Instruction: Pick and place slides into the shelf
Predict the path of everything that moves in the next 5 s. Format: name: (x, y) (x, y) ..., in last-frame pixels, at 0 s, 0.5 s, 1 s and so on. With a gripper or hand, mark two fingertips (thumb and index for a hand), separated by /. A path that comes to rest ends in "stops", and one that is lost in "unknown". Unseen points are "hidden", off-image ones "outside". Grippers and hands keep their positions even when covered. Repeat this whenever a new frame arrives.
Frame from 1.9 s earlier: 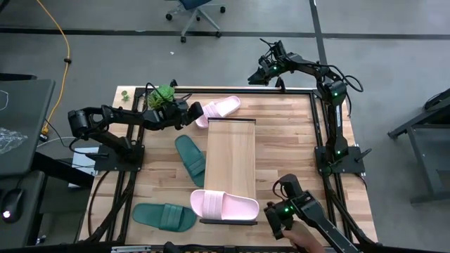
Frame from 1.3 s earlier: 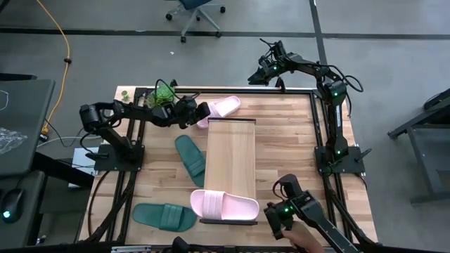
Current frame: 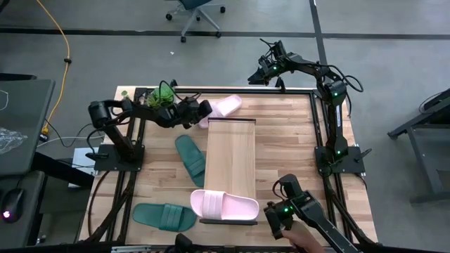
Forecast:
pink slide: (220, 111) (220, 110) (221, 110) (222, 109) (223, 106) (223, 99) (225, 92) (223, 85) (221, 79) (221, 81) (221, 83)
human hand: (283, 233)/(289, 223) (283, 233)/(289, 223) (283, 233)/(289, 223) (283, 233)/(289, 223) (285, 232)/(291, 223) (288, 232)/(294, 222) (291, 233)/(298, 222) (298, 238)/(304, 227) (310, 249)/(316, 238) outside outside
robot's left gripper: (206, 115)/(210, 113) (207, 113)/(210, 111) (208, 112)/(208, 112) (211, 108)/(212, 108) (214, 104)/(214, 104) (214, 99)/(214, 99) (215, 92)/(215, 92) (213, 87)/(213, 87) (206, 82)/(206, 82) (203, 85)/(203, 85) (202, 86)/(202, 86)
robot's right gripper: (248, 80)/(248, 83) (248, 80)/(248, 83) (248, 80)/(248, 83) (248, 80)/(248, 83) (248, 80)/(248, 83) (250, 76)/(249, 79) (252, 73)/(251, 75) (253, 71)/(253, 73) (260, 62)/(259, 63) (255, 71)/(255, 70) (251, 74)/(251, 73)

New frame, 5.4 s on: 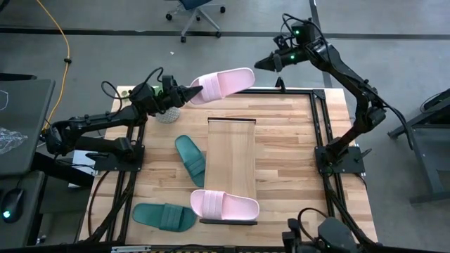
pink slide: (221, 85) (221, 85) (221, 86) (222, 86) (222, 86) (223, 86) (233, 84) (245, 97) (232, 117) (223, 148) (223, 167)
robot's left gripper: (202, 87)/(202, 87) (202, 87)/(202, 87) (203, 88)/(203, 88) (203, 88)/(203, 88) (203, 89)/(203, 89) (203, 88)/(203, 89) (202, 85)/(202, 88) (194, 72)/(194, 77) (195, 74)/(194, 79) (195, 75)/(195, 80) (197, 78)/(195, 83)
robot's right gripper: (254, 68)/(255, 65) (254, 69)/(253, 67) (249, 76)/(249, 73) (246, 81)/(246, 79) (246, 81)/(246, 80) (246, 79)/(246, 78) (255, 71)/(256, 70) (269, 90)/(270, 90) (256, 117)/(257, 117) (249, 148)/(249, 148) (248, 167)/(248, 168)

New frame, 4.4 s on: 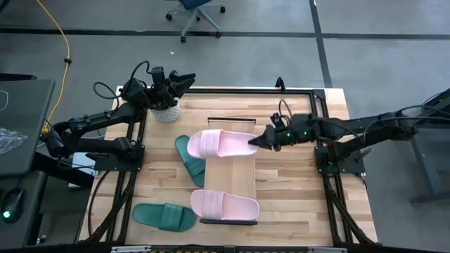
pink slide: (224, 144) (223, 163) (223, 175) (223, 180) (225, 184) stops
robot's left gripper: (195, 75)/(194, 79) (196, 78)/(195, 82) (197, 79)/(196, 85) (198, 80)/(196, 85) (198, 80)/(196, 85) (198, 80)/(196, 85) (198, 80)/(196, 85) (198, 80)/(197, 86) (202, 91)/(202, 98) (191, 91)/(188, 97) (184, 108)/(180, 112)
robot's right gripper: (249, 143)/(250, 143) (248, 163)/(249, 163) (246, 175)/(247, 176) (247, 184)/(248, 184) (250, 188)/(252, 189) (250, 189)/(254, 191) (251, 189)/(256, 190) (261, 180)/(267, 180) (266, 152)/(272, 153) (268, 135)/(273, 135) (270, 122)/(275, 121)

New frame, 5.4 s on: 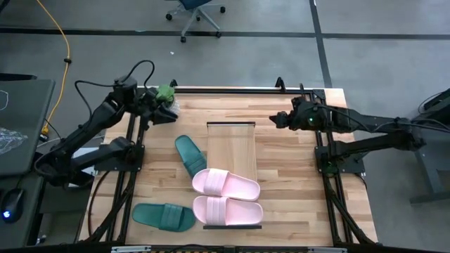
robot's left gripper: (177, 117)/(176, 120) (176, 125)/(176, 128) (178, 131)/(178, 134) (178, 139)/(178, 142) (180, 143)/(181, 147) (185, 152)/(185, 157) (187, 159)/(187, 165) (190, 160)/(190, 165) stops

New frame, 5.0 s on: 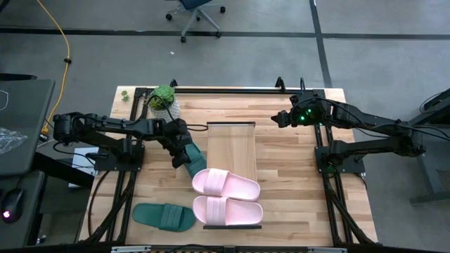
green slide: (194, 161) (193, 161) (188, 158) (179, 152) (174, 135) (180, 121) (199, 123) (212, 127) (224, 136) (227, 136) (229, 135)
robot's left gripper: (190, 163)/(190, 163) (189, 164)/(189, 164) (184, 159)/(184, 159) (176, 154)/(176, 154) (169, 136)/(169, 136) (178, 119)/(178, 119) (201, 120)/(201, 120) (208, 125)/(208, 125) (224, 135)/(224, 135) (226, 134)/(226, 134) (230, 136)/(230, 136)

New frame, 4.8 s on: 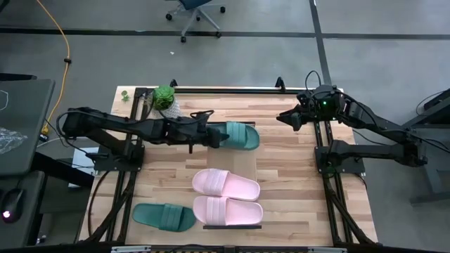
robot's left gripper: (228, 136)/(228, 136) (231, 132)/(231, 132) (233, 137)/(233, 137) (232, 134)/(232, 134) (232, 133)/(232, 133) (231, 130)/(233, 131) (231, 130)/(234, 132) (229, 121)/(230, 123) (207, 137)/(207, 137) (197, 144)/(197, 144) (200, 146)/(200, 146)
robot's right gripper: (277, 118)/(279, 115) (277, 118)/(279, 115) (277, 118)/(280, 114) (277, 118)/(280, 114) (277, 117)/(280, 114) (277, 117)/(280, 114) (277, 120)/(280, 116) (278, 128)/(281, 126) (272, 128)/(275, 128) (272, 122)/(275, 123) (272, 120)/(275, 121)

